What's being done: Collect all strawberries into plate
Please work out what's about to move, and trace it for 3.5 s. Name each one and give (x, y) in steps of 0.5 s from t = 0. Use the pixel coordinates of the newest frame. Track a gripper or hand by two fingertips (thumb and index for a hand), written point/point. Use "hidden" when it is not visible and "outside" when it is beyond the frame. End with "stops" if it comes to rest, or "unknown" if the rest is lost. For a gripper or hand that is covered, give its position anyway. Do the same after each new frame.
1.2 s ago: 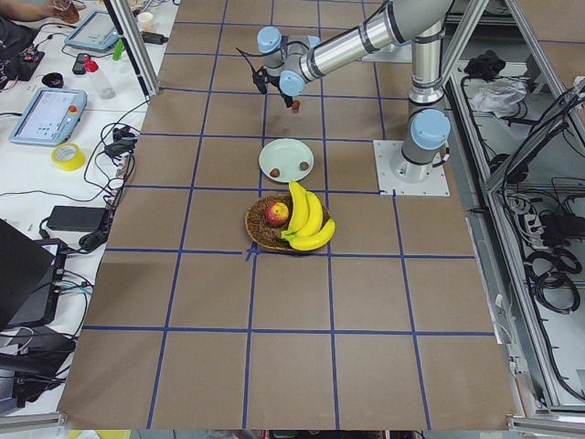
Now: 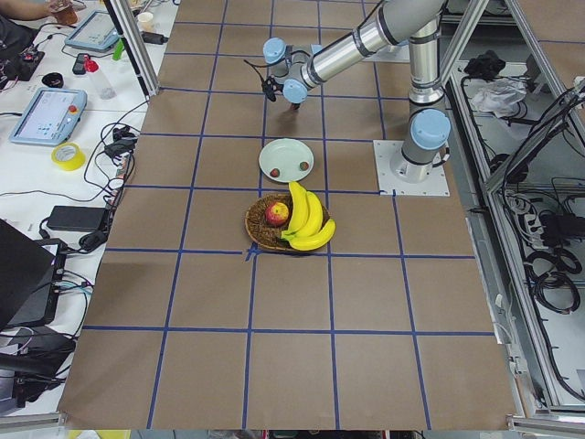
red strawberry: (295, 106) (277, 110) (275, 128) (275, 148) (274, 165) stops
human hand: (64, 5)/(71, 10) (56, 6)/(60, 13) (56, 6)/(61, 15) (57, 6)/(64, 16) (58, 6)/(66, 17) (54, 7)/(60, 16) (51, 7)/(54, 15) (48, 7)/(49, 15)
robot's left gripper: (297, 109)/(294, 104) (280, 114)/(277, 109) (271, 139)/(269, 134) (277, 153)/(276, 147) (268, 147)/(264, 133) (256, 117)/(253, 99) (260, 90)/(258, 71) (275, 75)/(272, 56)

